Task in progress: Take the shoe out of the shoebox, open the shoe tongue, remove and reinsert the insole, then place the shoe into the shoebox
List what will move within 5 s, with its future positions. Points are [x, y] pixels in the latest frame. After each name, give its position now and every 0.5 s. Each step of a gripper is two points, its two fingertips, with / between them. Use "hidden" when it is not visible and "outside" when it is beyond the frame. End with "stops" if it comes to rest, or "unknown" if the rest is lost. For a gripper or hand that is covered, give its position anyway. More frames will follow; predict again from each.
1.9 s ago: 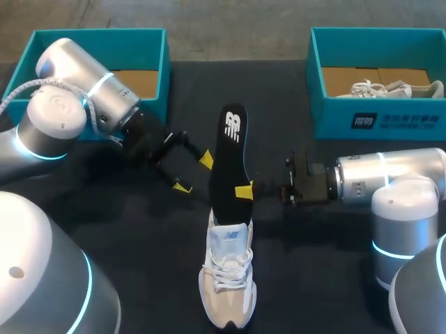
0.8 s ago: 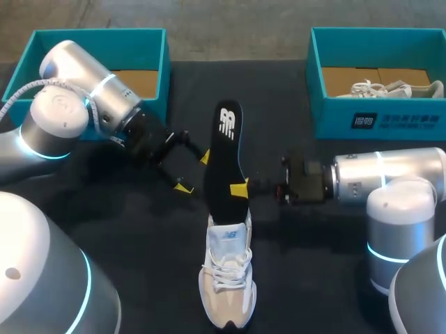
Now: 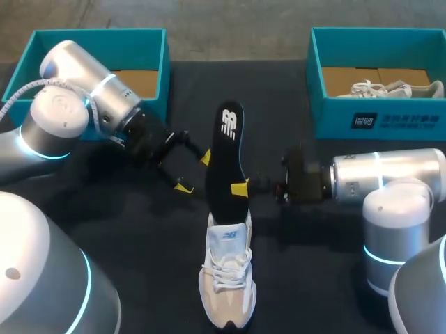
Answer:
black insole: [227, 167] [226, 168] [229, 174] [230, 181] [231, 190] [231, 199] [230, 203] [228, 203] [227, 204] [227, 205] [227, 208]
robot's right gripper: [232, 189]/[232, 189] [231, 189]/[231, 189] [234, 194]/[234, 194] [234, 202]/[234, 202] [235, 210]/[235, 209] [236, 221]/[236, 220] [235, 227]/[235, 227] [231, 225]/[232, 222] [233, 214]/[234, 211] [231, 199]/[231, 198] [230, 200]/[230, 200]

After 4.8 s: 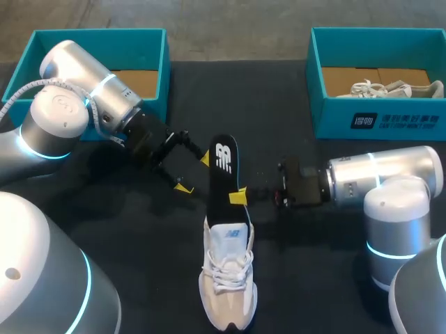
black insole: [226, 205] [227, 212] [227, 218] [228, 224] [227, 225] [226, 225] [226, 226] [227, 229] [227, 235] [228, 240] [227, 242]
robot's right gripper: [230, 198]/[230, 198] [230, 205]/[231, 205] [231, 215]/[231, 214] [232, 222]/[232, 222] [229, 222]/[229, 220] [224, 213]/[226, 206] [222, 203]/[222, 201] [222, 205]/[223, 205] [223, 212]/[224, 212] [225, 222]/[225, 221] [220, 220]/[221, 218]

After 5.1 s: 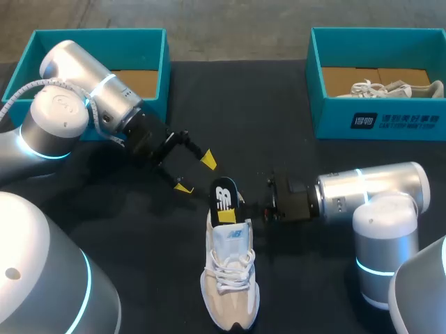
black insole: [227, 242] [227, 242] [228, 246] [229, 252] [228, 253] [229, 253] [230, 258] stops
robot's right gripper: [219, 218]/[220, 214] [220, 208]/[221, 206] [222, 210]/[222, 210] [224, 224]/[224, 223] [218, 220]/[219, 217] [219, 210]/[220, 208] [220, 219]/[220, 218] [218, 221]/[218, 220] [217, 211]/[218, 209] [217, 213]/[217, 212] [216, 215]/[217, 213]

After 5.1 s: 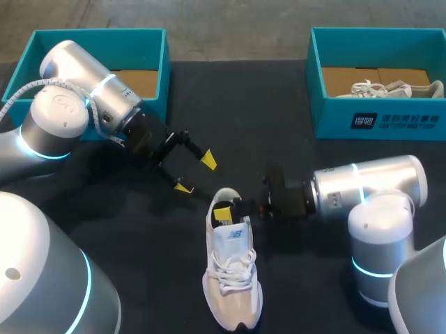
black insole: [230, 259] [238, 250] stops
white and beige sneaker: [231, 260] [239, 250] stops
robot's left gripper: [213, 168]/[192, 189] [213, 168]/[192, 189] [213, 168]/[192, 189] [213, 168]/[192, 189] [213, 168]/[192, 189] [213, 168]/[192, 189] [213, 168]/[192, 189] [213, 168]/[192, 189] [211, 167]/[191, 188] [194, 158]/[171, 180] [167, 148]/[140, 170]
robot's right gripper: [215, 215]/[217, 211] [212, 213]/[218, 200] [218, 210]/[220, 205] [221, 210]/[221, 210] [217, 208]/[219, 203] [217, 205]/[220, 197] [221, 199]/[224, 191] [220, 193]/[223, 185] [228, 200]/[231, 191] [237, 199]/[246, 183] [241, 192]/[257, 177]

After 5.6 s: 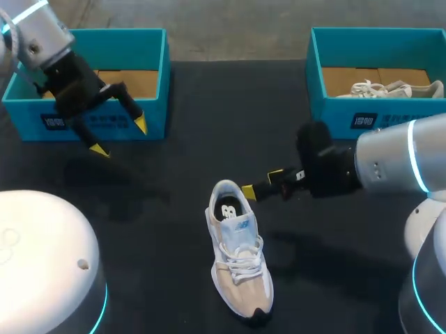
robot's left gripper: [144, 133]/[111, 154] [142, 131]/[108, 151] [130, 115]/[101, 136] stops
robot's right gripper: [245, 193]/[268, 180] [244, 190]/[271, 177] [235, 193]/[263, 176] [217, 196]/[248, 179] [201, 194]/[237, 176] [198, 200]/[236, 180] [209, 203]/[229, 194] [218, 200]/[229, 195] [219, 201]/[220, 201] [218, 205]/[218, 205] [221, 210]/[221, 210]

